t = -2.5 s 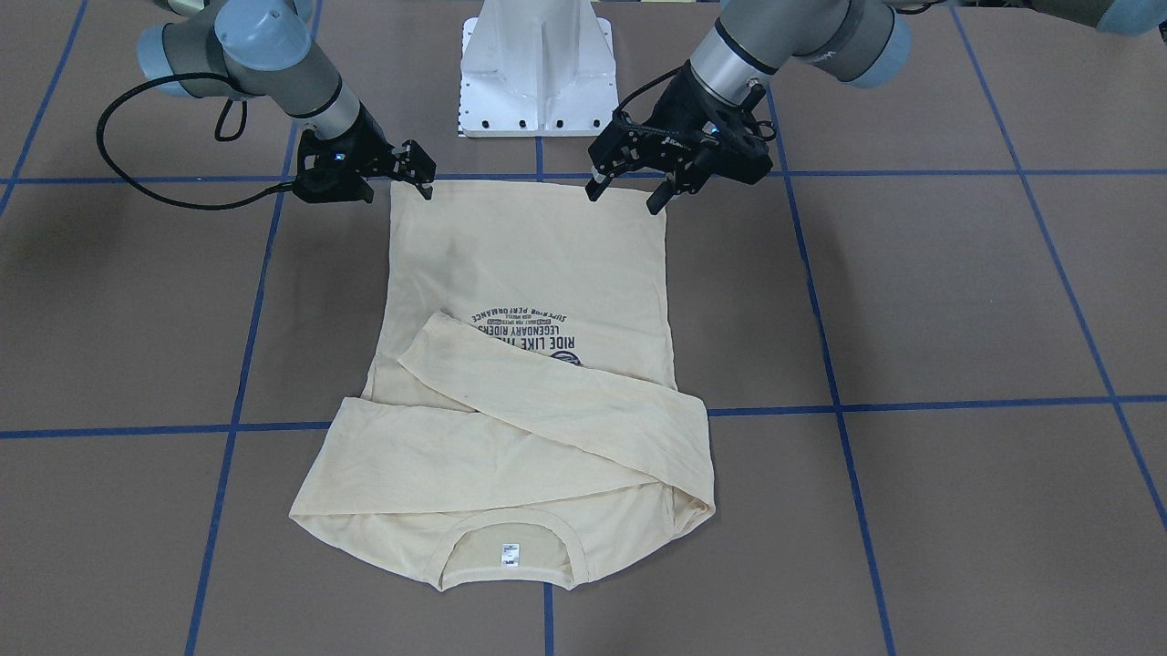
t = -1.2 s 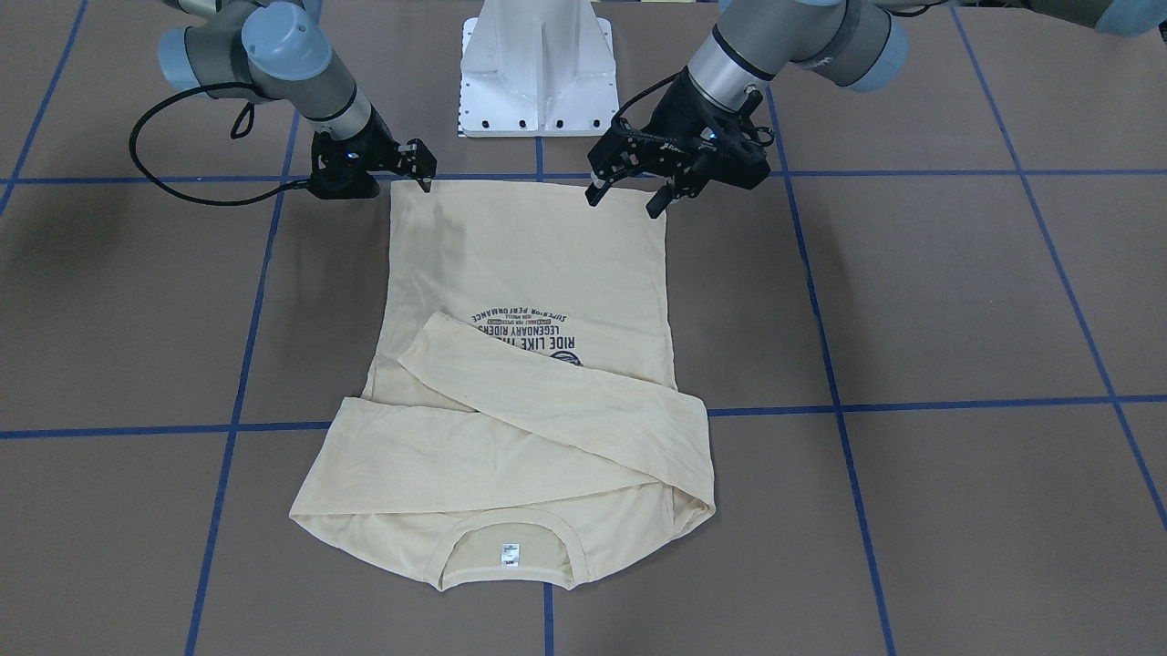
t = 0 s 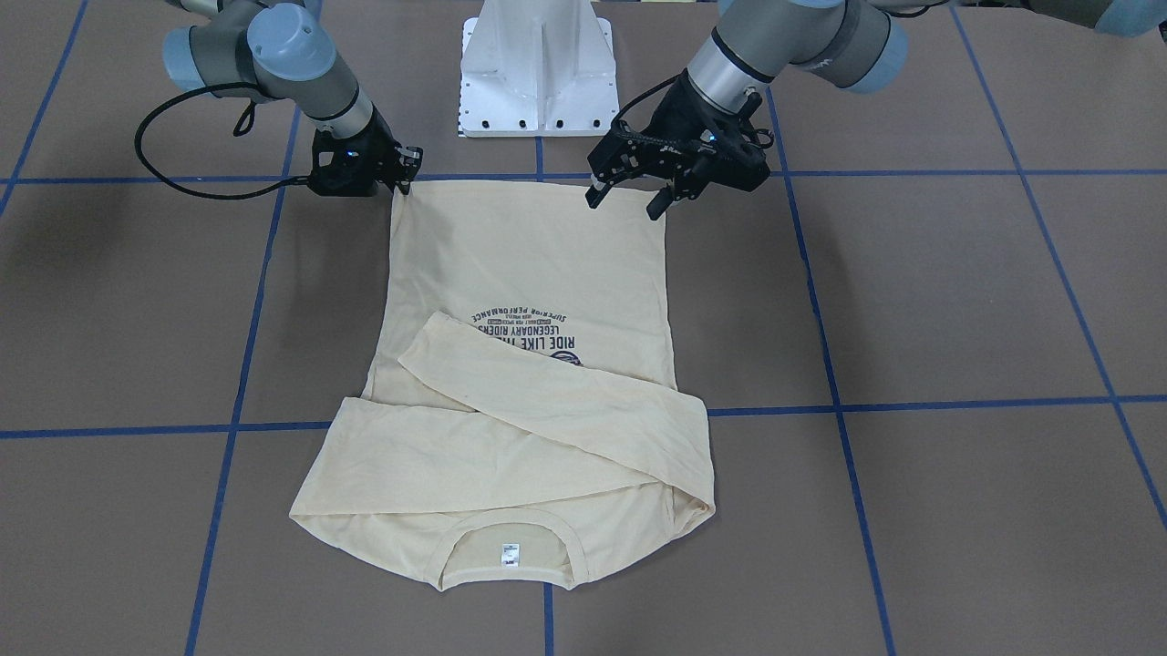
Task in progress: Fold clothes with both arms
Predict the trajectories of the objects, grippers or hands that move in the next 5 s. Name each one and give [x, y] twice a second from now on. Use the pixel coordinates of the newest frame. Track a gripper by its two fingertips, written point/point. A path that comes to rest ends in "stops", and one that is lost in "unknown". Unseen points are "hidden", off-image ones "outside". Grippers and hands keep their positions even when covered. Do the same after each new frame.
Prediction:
robot's left gripper: [647, 218]/[591, 205] [649, 220]/[594, 209] [668, 222]/[614, 215] [668, 212]/[617, 208] [671, 198]/[622, 198] [679, 195]/[632, 197] [680, 191]/[635, 196] [678, 195]/[638, 199] [673, 198]/[642, 201] [668, 200]/[646, 203] [662, 202]/[646, 203]

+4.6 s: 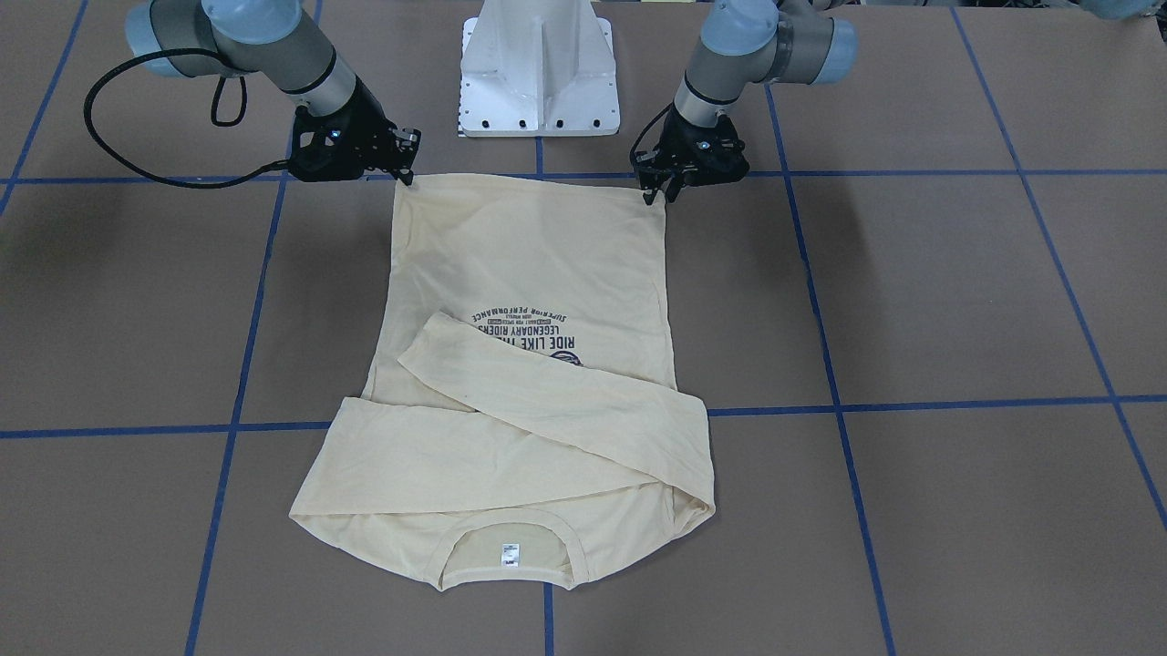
cream long-sleeve shirt: [516, 388] [516, 388] [516, 388] [516, 388] [516, 388] [516, 388] [515, 366] [514, 344] [512, 322] stops
robot's left gripper: [667, 200]/[646, 203] [662, 202]/[646, 203] [667, 202]/[649, 205] [663, 201]/[646, 204] [661, 202]/[644, 204] [654, 204]/[653, 204] [651, 197]/[650, 197] [657, 169]/[655, 169] [657, 129]/[656, 129] [649, 98]/[648, 98] [653, 129]/[652, 129]
robot's right gripper: [410, 181]/[409, 181] [410, 181]/[409, 182] [410, 182]/[409, 182] [410, 182]/[409, 182] [410, 181]/[408, 181] [410, 181]/[409, 181] [409, 180]/[408, 180] [403, 159]/[402, 159] [383, 114]/[383, 114] [385, 94]/[384, 94] [380, 148]/[379, 148]

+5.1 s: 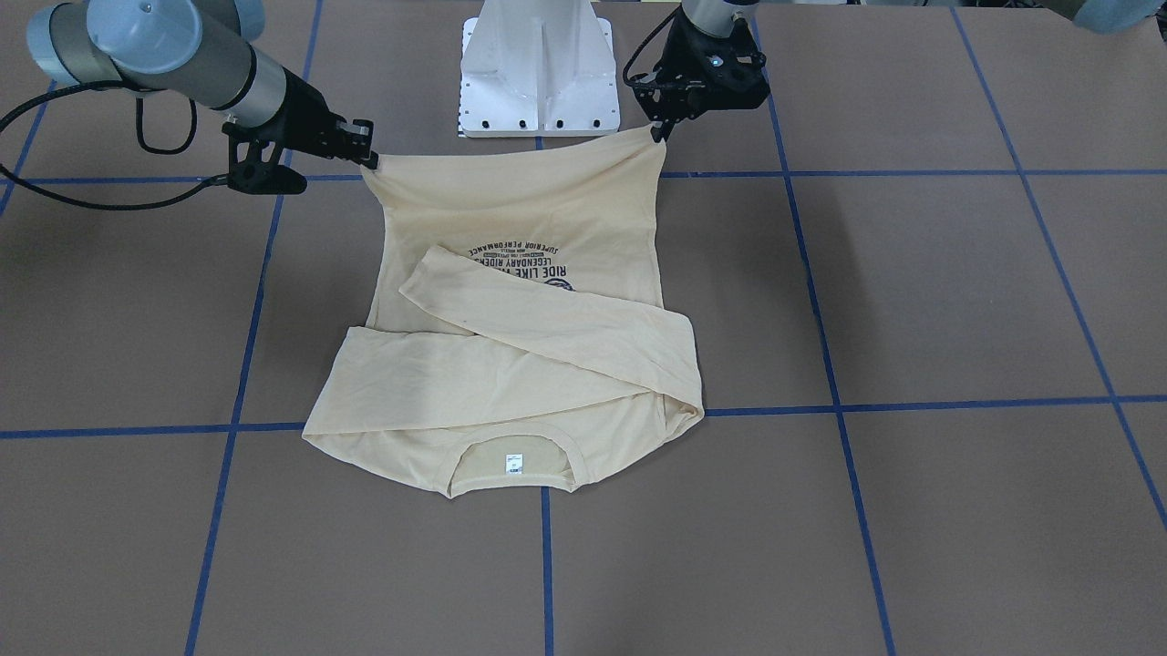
cream long-sleeve shirt: [514, 324] [512, 342] [511, 358] [511, 345] [511, 334] [511, 337] [511, 340] [511, 349] [511, 361] [511, 368] [511, 373]
robot's left gripper: [660, 143]/[658, 143] [685, 203]/[684, 203] [674, 237]/[673, 237] [684, 209]/[682, 210] [685, 184]/[683, 184] [683, 182]/[681, 182] [684, 194]/[682, 194] [676, 224]/[675, 224] [674, 238]/[673, 238] [671, 261]/[669, 261] [664, 307]/[663, 307]
robot's right gripper: [375, 168]/[374, 168] [368, 234]/[367, 234] [349, 252]/[348, 251] [348, 247]/[347, 247] [348, 195]/[347, 195] [334, 166]/[333, 166] [331, 206]/[330, 206] [332, 239]/[330, 239] [341, 271]/[340, 271] [333, 299]/[332, 299] [334, 331]/[333, 331]

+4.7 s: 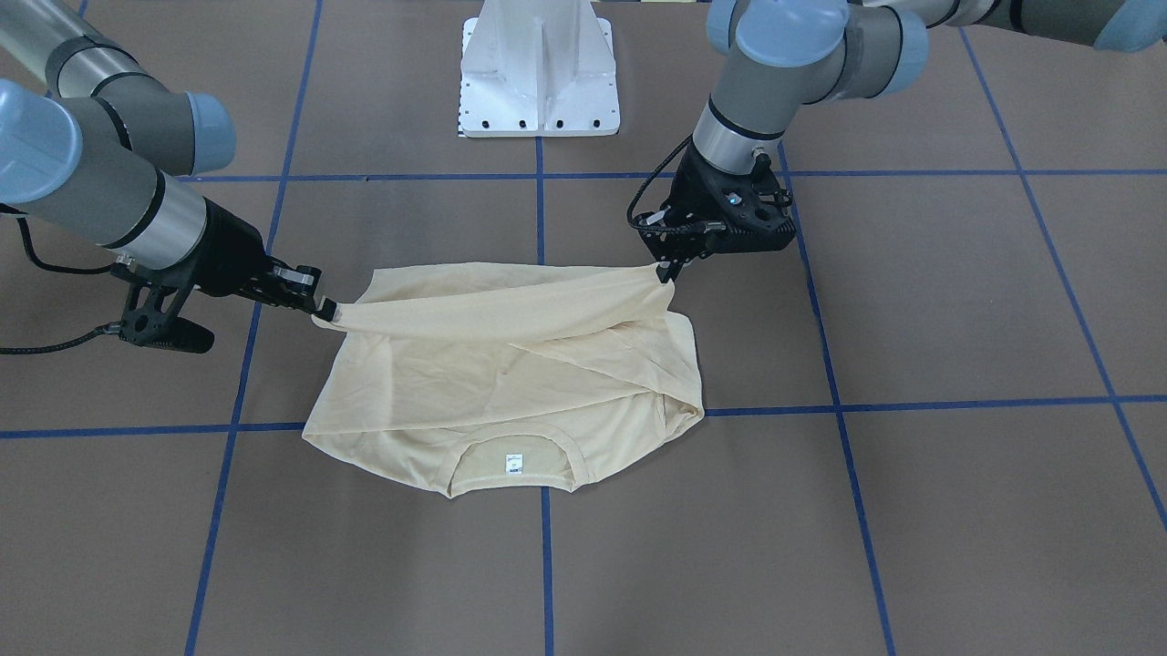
robot's left gripper: [665, 278]/[664, 278] [667, 327]/[665, 327] [656, 377]/[655, 377] [663, 422]/[662, 422] [680, 440]/[679, 440] [678, 440]/[676, 440] [668, 438]/[667, 438] [683, 432]/[645, 434] [706, 408]/[647, 407] [723, 393]/[664, 391] [727, 393]/[668, 392]
robot's right gripper: [332, 313]/[331, 313] [338, 341]/[337, 341] [348, 372]/[347, 372] [347, 409]/[346, 409] [338, 421]/[337, 421] [336, 424]/[335, 424] [346, 426]/[345, 426] [369, 440]/[333, 433] [378, 417]/[316, 410] [388, 338]/[331, 334] [419, 309]/[365, 303]

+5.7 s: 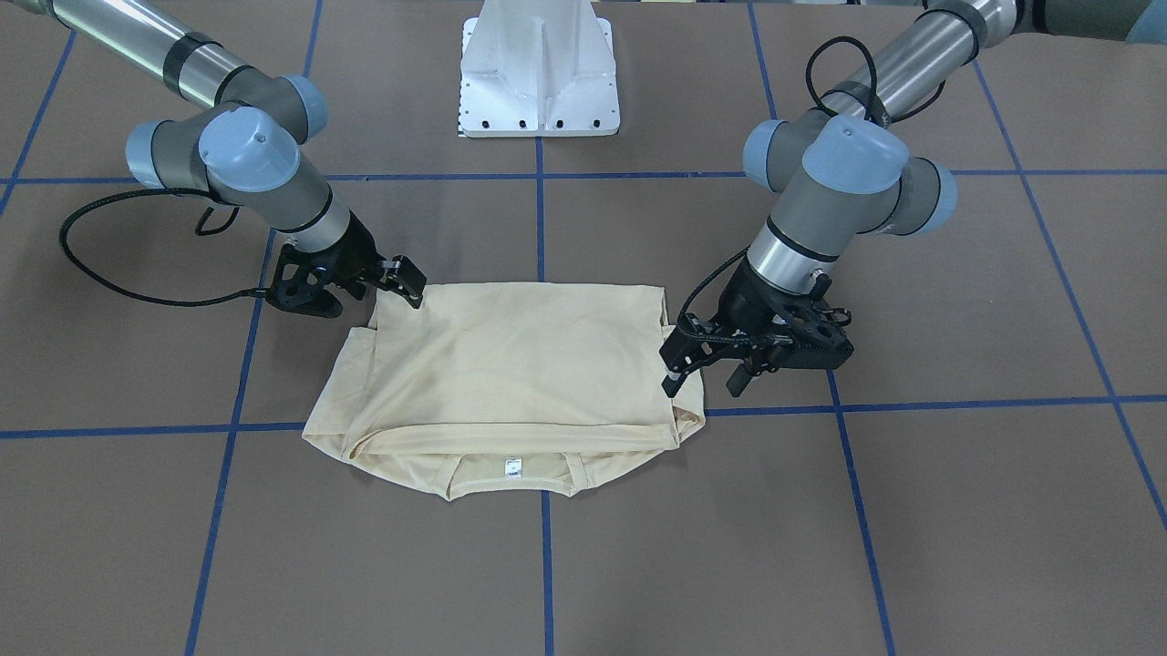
cream long-sleeve shirt: [511, 383] [511, 383] [511, 383] [511, 383] [511, 383] [511, 383] [511, 383] [513, 366] [516, 339] [520, 312] [524, 289]
robot's right gripper: [418, 304]/[365, 296] [418, 302]/[372, 295] [418, 301]/[372, 293] [419, 300]/[371, 291] [420, 300]/[374, 291] [418, 301]/[373, 292] [408, 300]/[394, 297] [404, 296]/[402, 296] [424, 260]/[423, 260] [472, 191]/[470, 191] [515, 134]/[514, 134]

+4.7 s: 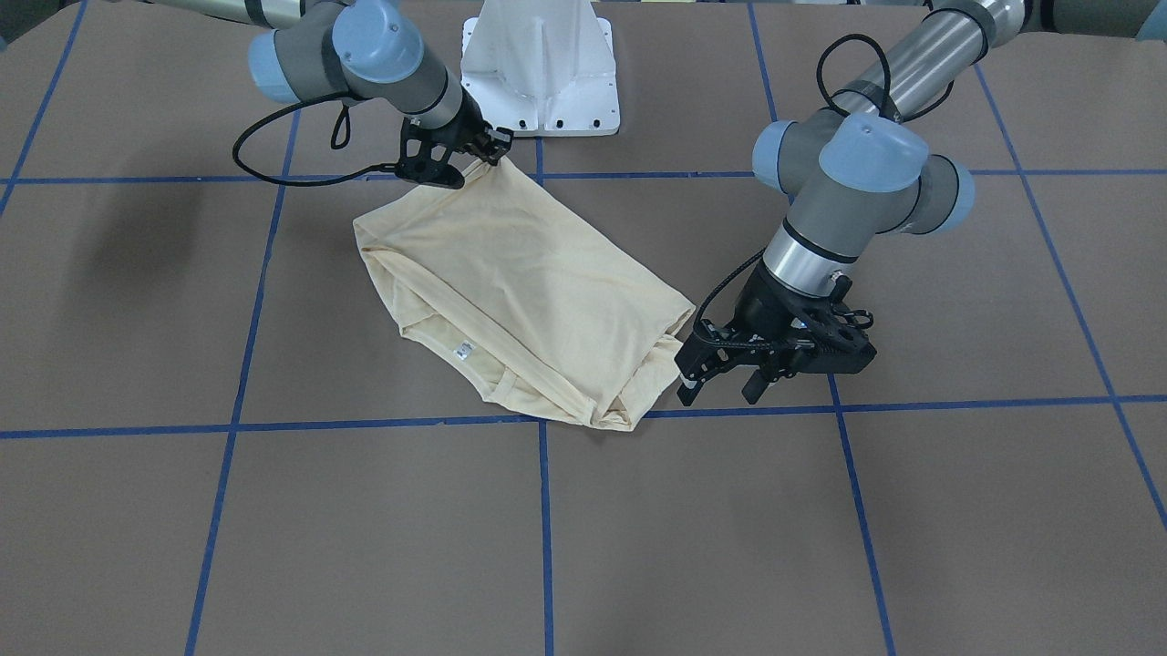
cream long-sleeve shirt: [522, 301] [526, 281] [529, 268] stops
robot's left gripper: [744, 400]/[684, 401] [745, 401]/[685, 401] [744, 398]/[684, 398] [735, 375]/[678, 374] [708, 339]/[656, 342] [704, 318]/[652, 328] [697, 302]/[645, 313] [699, 298]/[648, 310] [697, 300]/[653, 311] [697, 302]/[659, 312] [679, 306]/[675, 307]
robot's right gripper: [494, 161]/[493, 161] [523, 124]/[520, 123] [535, 149]/[491, 140] [494, 229]/[441, 217] [456, 268]/[397, 261] [428, 271]/[365, 264] [423, 276]/[360, 268] stops

